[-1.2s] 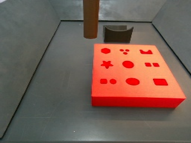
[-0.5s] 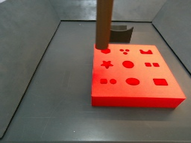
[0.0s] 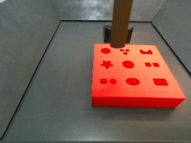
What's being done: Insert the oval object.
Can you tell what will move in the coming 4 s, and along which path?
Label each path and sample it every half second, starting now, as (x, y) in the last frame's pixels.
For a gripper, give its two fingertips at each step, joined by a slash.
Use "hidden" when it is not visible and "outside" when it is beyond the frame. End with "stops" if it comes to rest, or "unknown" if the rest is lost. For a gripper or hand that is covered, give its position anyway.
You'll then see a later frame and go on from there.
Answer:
brown oval peg: (121, 23) (135, 23) (146, 23) (149, 25) (154, 33) (161, 42) (154, 47) (148, 52) (143, 56)
gripper: outside outside outside outside outside (177, 22)/(155, 22) (165, 32)/(144, 32) (159, 37)/(139, 36) (157, 44)/(138, 43)

